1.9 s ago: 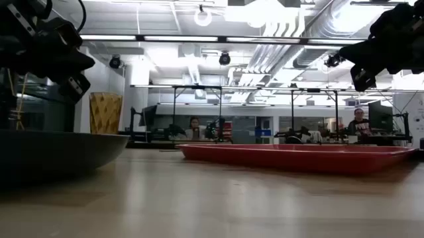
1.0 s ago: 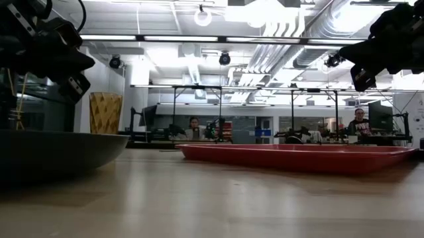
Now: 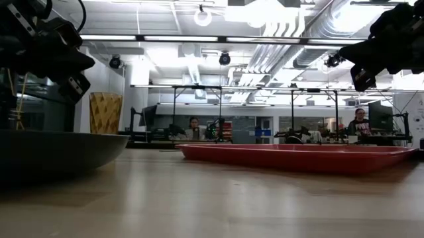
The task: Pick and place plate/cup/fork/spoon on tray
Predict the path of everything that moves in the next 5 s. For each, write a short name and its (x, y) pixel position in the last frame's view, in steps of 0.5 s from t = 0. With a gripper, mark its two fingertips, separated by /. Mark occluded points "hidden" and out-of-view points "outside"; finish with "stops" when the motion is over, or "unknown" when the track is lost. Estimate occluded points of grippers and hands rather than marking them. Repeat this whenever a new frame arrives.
amber faceted cup: (105, 123) (105, 123) (105, 123) (105, 123) (105, 123) (112, 117) (129, 102) (146, 87) (171, 91) (198, 100) (216, 105)
robot's left gripper: (92, 65)/(92, 65) (92, 65)/(92, 65) (110, 52)/(110, 52) (128, 42)/(134, 34) (110, 80)/(125, 78) (110, 98)/(124, 100) (108, 113)/(114, 115) (143, 85)/(143, 85) (204, 57)/(204, 57) (213, 80)/(213, 80) (216, 90)/(216, 90)

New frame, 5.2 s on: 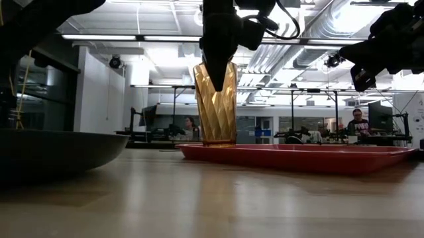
robot's left gripper: (216, 90)/(216, 90) (215, 90)/(216, 89) (219, 80)/(221, 75) (227, 23)/(232, 12) outside outside outside stops
robot's right gripper: (341, 54)/(341, 54) (341, 54)/(341, 54) (341, 54)/(341, 54) (341, 54)/(341, 54) (341, 55)/(341, 55) (338, 16)/(338, 16) outside outside outside outside outside

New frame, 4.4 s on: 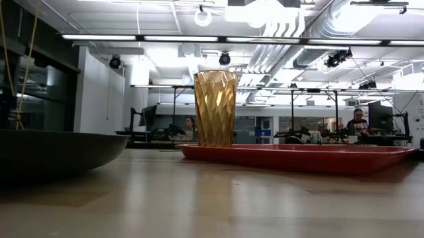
red-handled utensil: hidden hidden hidden hidden hidden (390, 52) (338, 78) (329, 130) (331, 137) (332, 144) (333, 151)
robot's right gripper: outside outside outside outside outside outside (337, 81)/(337, 81) (336, 130)/(337, 129) (346, 147)/(347, 146) (343, 150)/(344, 149) (342, 149)/(345, 148)

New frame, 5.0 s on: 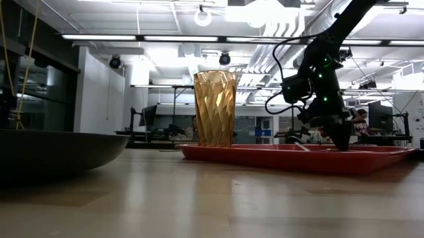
dark round plate: (36, 156) (36, 156) (36, 156) (36, 156) (36, 156) (36, 156) (36, 156) (38, 147) (53, 143) (73, 33) hidden
robot's left gripper: outside outside outside outside outside (115, 62)/(108, 42) (90, 132)/(69, 128) (83, 156)/(65, 160) (73, 137)/(72, 137) (88, 60)/(87, 60) outside
robot's right gripper: (342, 149)/(345, 148) (328, 113)/(333, 114) (298, 23)/(298, 32) (298, 2)/(296, 12) (295, 5)/(294, 14) (292, 12)/(292, 21) (291, 17)/(290, 26) (291, 17)/(290, 27) (291, 17)/(290, 26) (292, 6)/(291, 16) outside

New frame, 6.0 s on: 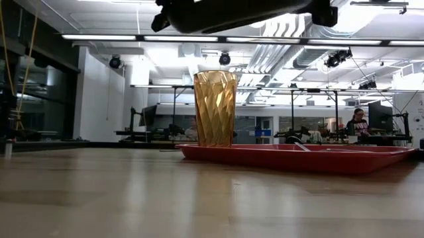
dark round plate: (240, 8) (258, 5) (276, 2) (292, 49) (307, 109) (312, 136) (311, 140) (310, 142) stops
robot's left gripper: (201, 31)/(201, 31) (201, 32)/(201, 32) (204, 10)/(209, 1) outside outside outside outside outside outside (174, 24)/(181, 14) (178, 125)/(184, 121)
robot's right gripper: outside/(292, 14) (283, 7)/(287, 24) (302, 22)/(303, 24) (364, 56)/(364, 56) (349, 124)/(349, 125) (352, 140)/(359, 143) (343, 135)/(358, 142) (351, 116)/(369, 122) (301, 52)/(310, 66) (296, 36)/(303, 53) (296, 36)/(303, 53)

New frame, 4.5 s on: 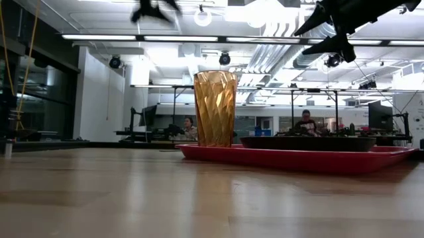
dark metal utensil: (182, 150) (182, 150) (182, 150) (182, 150) (180, 129) (172, 79) (160, 149) (162, 153) (162, 153) (162, 152) (163, 119)
robot's left gripper: (174, 24)/(181, 14) (178, 125)/(184, 121) (184, 152)/(190, 151) (178, 154)/(178, 154) (172, 128)/(172, 128) (172, 74)/(172, 74) (163, 62)/(163, 62) (162, 119)/(168, 115) (165, 149)/(179, 141) (164, 155)/(171, 151) (170, 124)/(170, 124)
robot's right gripper: (296, 36)/(303, 53) (296, 36)/(303, 53) (295, 37)/(303, 54) (294, 37)/(302, 54) (294, 36)/(302, 53) (286, 22)/(291, 42) (272, 17)/(275, 37) (274, 12)/(276, 33) stops

